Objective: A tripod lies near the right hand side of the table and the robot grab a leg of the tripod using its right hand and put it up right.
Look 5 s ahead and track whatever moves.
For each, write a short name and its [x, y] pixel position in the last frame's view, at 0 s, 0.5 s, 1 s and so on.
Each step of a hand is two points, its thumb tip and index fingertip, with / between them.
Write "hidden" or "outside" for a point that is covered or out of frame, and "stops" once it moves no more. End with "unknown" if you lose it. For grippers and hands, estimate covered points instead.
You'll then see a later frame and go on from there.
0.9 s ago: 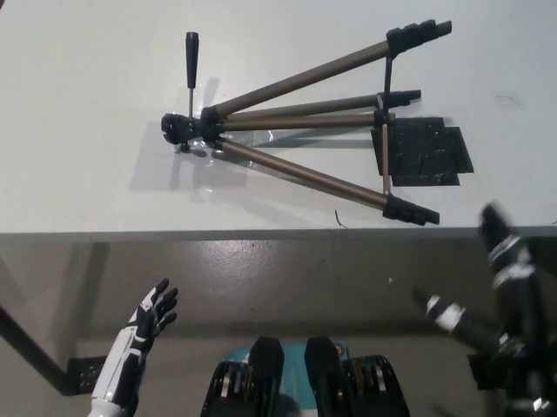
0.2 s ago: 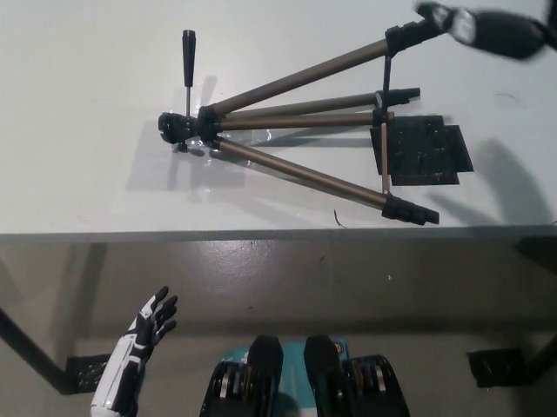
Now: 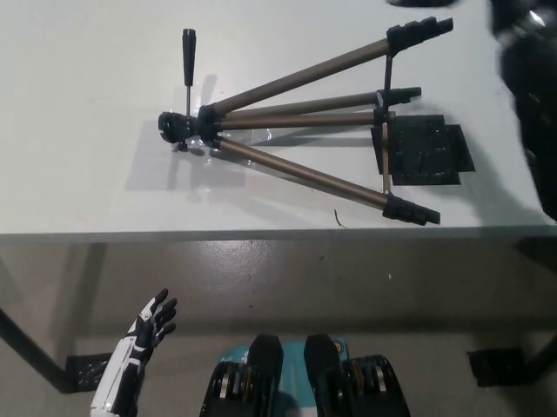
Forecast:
bronze and black tripod: [313, 121] [313, 121] [313, 121] [324, 119] [345, 107] [343, 74] [342, 40] [338, 13] [324, 25] [313, 57] [310, 55]
left robot hand: [166, 290]/[176, 300] [164, 294]/[173, 304] [164, 293]/[173, 302] [165, 295]/[175, 305] [166, 299]/[175, 309] [167, 300]/[176, 310] [169, 301]/[178, 311] [173, 305]/[182, 316] [177, 310]/[186, 321] [180, 312]/[188, 322] [180, 313]/[189, 323]
right robot hand: [389, 2]/[453, 0] [271, 71]/[235, 0] [280, 78]/[249, 48] [342, 81]/[321, 58] [371, 71]/[356, 53] [375, 43]/[376, 24] [384, 16]/[396, 4] [398, 0]/[413, 0] [386, 28]/[393, 24] [359, 80]/[357, 68] [345, 105]/[381, 63]

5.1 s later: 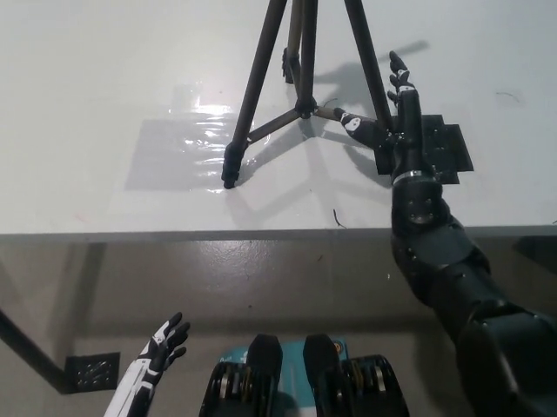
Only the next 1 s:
right robot hand: [336, 111]/[393, 53] [327, 104]/[384, 24] [372, 136]/[441, 48]

